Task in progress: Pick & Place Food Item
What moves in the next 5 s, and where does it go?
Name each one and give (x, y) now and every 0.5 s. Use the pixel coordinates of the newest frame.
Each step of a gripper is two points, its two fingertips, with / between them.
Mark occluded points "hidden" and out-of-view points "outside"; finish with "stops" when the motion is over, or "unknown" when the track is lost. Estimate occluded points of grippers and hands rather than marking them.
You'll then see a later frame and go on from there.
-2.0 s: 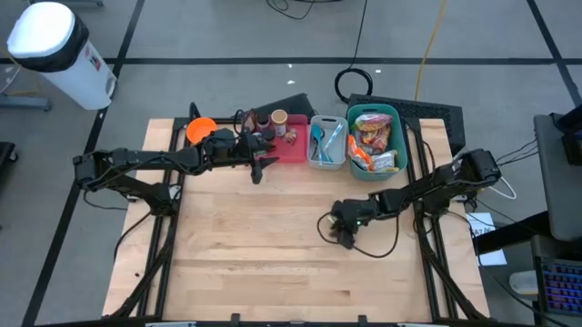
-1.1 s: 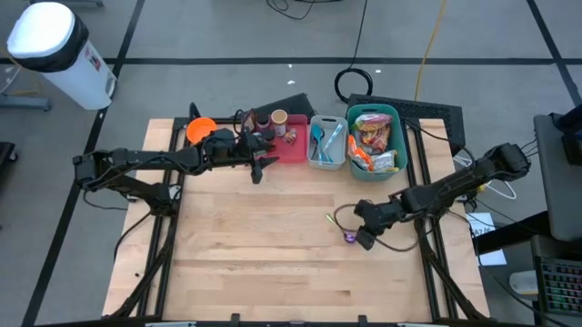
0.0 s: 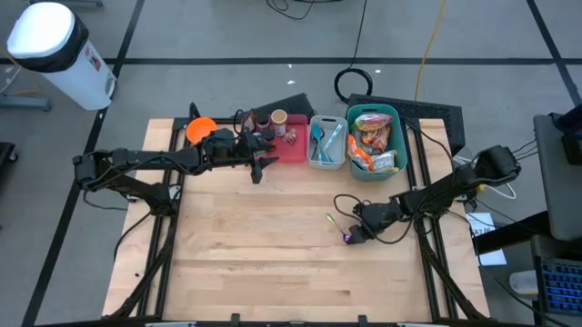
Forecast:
iridescent purple and gold spoon: (341, 230) (333, 231) (327, 200) (323, 176) (321, 170) (316, 174) (315, 169) (323, 148) (334, 141) (333, 146) (331, 151)
robot's left gripper: (276, 147)/(279, 158) (276, 147)/(279, 158) (276, 146)/(280, 157) (282, 146)/(285, 160) (303, 152)/(305, 175) (318, 166)/(318, 183) (316, 170)/(316, 170) (320, 137)/(320, 137) (340, 139)/(340, 139) (336, 147)/(337, 148) (333, 146)/(336, 156)
robot's right gripper: (348, 242)/(352, 240) (347, 237)/(347, 237) (327, 214)/(327, 214) (326, 179)/(326, 179) (321, 174)/(321, 174) (317, 176)/(317, 176) (317, 178)/(317, 177) (335, 176)/(340, 166) (345, 174)/(348, 167) stops

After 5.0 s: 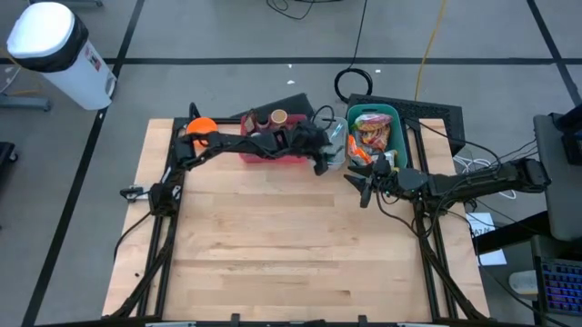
robot's left gripper: (333, 146)/(336, 156) (282, 89)/(294, 109) (220, 131)/(227, 151) (229, 160)/(233, 176) (223, 162)/(228, 177) stops
robot's right gripper: (345, 173)/(348, 166) (345, 173)/(348, 166) (345, 173)/(348, 166) (345, 173)/(349, 165) (364, 171)/(367, 163) (362, 178)/(365, 170) stops

